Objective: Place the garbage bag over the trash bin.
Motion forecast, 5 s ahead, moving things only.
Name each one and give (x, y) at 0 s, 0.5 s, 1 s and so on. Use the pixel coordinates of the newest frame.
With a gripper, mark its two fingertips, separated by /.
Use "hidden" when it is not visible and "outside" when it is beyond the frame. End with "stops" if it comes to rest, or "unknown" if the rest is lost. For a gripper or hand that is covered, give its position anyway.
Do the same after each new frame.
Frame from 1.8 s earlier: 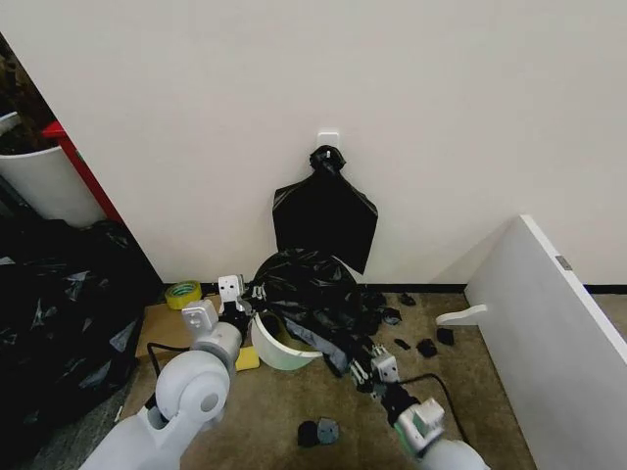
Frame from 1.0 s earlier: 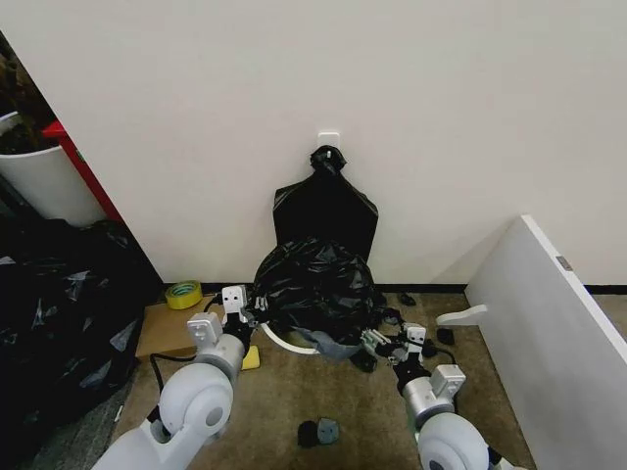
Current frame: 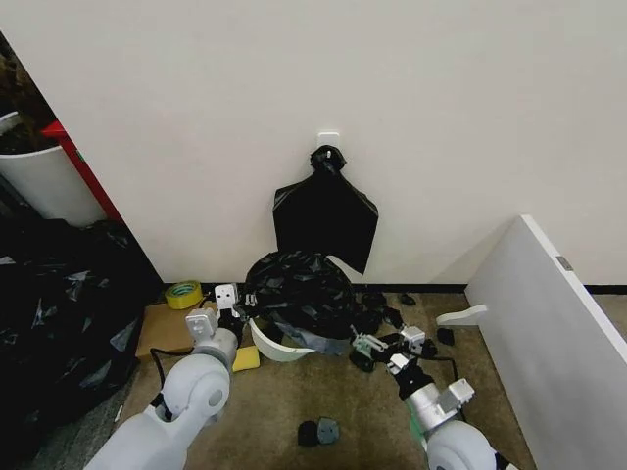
black garbage bag: (301, 300) (302, 296) (304, 296) (299, 301) (305, 305) (315, 301) (318, 280) (308, 297) (316, 302) (321, 306) (324, 310)
light green trash bin: (297, 308) (298, 304) (299, 304) (295, 307) (302, 309) (312, 305) (317, 287) (308, 299) (315, 304) (319, 307) (321, 310)
robot's left gripper: (251, 286)/(253, 286) (251, 281)/(253, 280) (253, 283)/(254, 283) (248, 283)/(250, 282) (250, 282)/(252, 282) (263, 279)/(265, 278) (268, 278)/(270, 278) (259, 277)/(260, 277) (262, 285)/(264, 285) (272, 276)/(274, 276) (279, 277)/(281, 278)
robot's right gripper: (380, 305)/(348, 313) (345, 337)/(318, 372) (340, 335)/(326, 351) (327, 353)/(327, 353) (315, 380)/(315, 381) (316, 362)/(316, 362) (346, 324)/(345, 324) (349, 353)/(342, 372) (371, 303)/(354, 336) (346, 290)/(336, 292) (327, 287)/(327, 287)

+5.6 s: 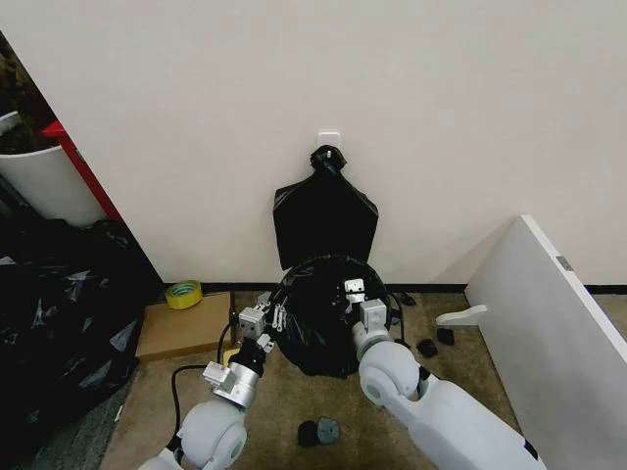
robot's right gripper: (336, 282)/(336, 282) (336, 284)/(335, 284) (320, 312)/(320, 312) (327, 297)/(327, 297) (320, 301)/(320, 301) (314, 317)/(314, 317) (334, 306)/(334, 306) (315, 308)/(315, 308) (321, 301)/(321, 302) (314, 317)/(314, 317) (322, 318)/(322, 318)

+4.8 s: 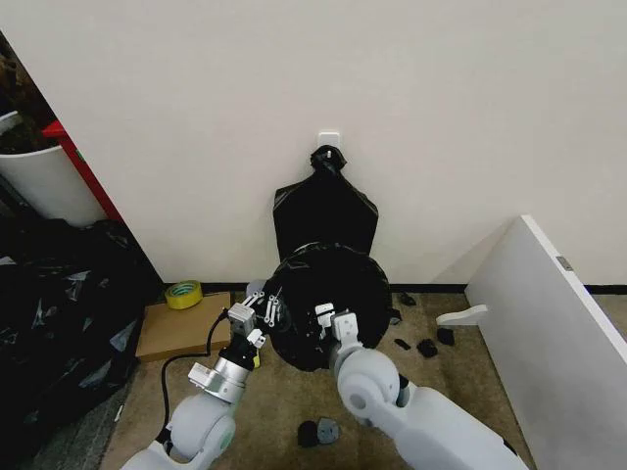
black garbage bag: (328, 306) (326, 305) (321, 302) (311, 296) (301, 291) (295, 285) (289, 279) (289, 291) (296, 325) (293, 344) (286, 347)
light green trash bin: (324, 306) (322, 305) (318, 303) (311, 300) (304, 297) (298, 291) (293, 285) (293, 296) (297, 330) (293, 349) (287, 351)
robot's left gripper: (279, 273)/(281, 274) (280, 275)/(282, 275) (269, 272)/(271, 273) (266, 290)/(267, 289) (249, 290)/(250, 289) (241, 282)/(242, 281) (240, 278)/(241, 277) (241, 284)/(242, 283) (250, 319)/(251, 318) (243, 333)/(254, 327) (210, 324)/(242, 313)
robot's right gripper: (309, 321)/(309, 321) (332, 312)/(332, 312) (309, 294)/(305, 296) (334, 249)/(304, 268) (395, 267)/(348, 278) (378, 305)/(338, 314) (372, 303)/(339, 322) (362, 309)/(331, 340) (414, 264)/(371, 273) (400, 263)/(357, 275) (399, 260)/(356, 271)

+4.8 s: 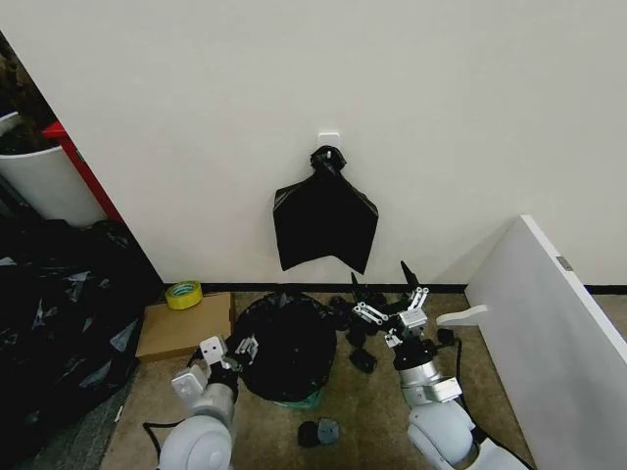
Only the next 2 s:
robot's left gripper: (229, 339)/(251, 329) (202, 256)/(249, 256) (153, 255)/(207, 253) (142, 256)/(196, 250) (139, 260)/(190, 251)
robot's right gripper: (399, 263)/(356, 275) (399, 239)/(356, 251) (451, 226)/(406, 229) (448, 231)/(405, 238) (441, 246)/(399, 255)

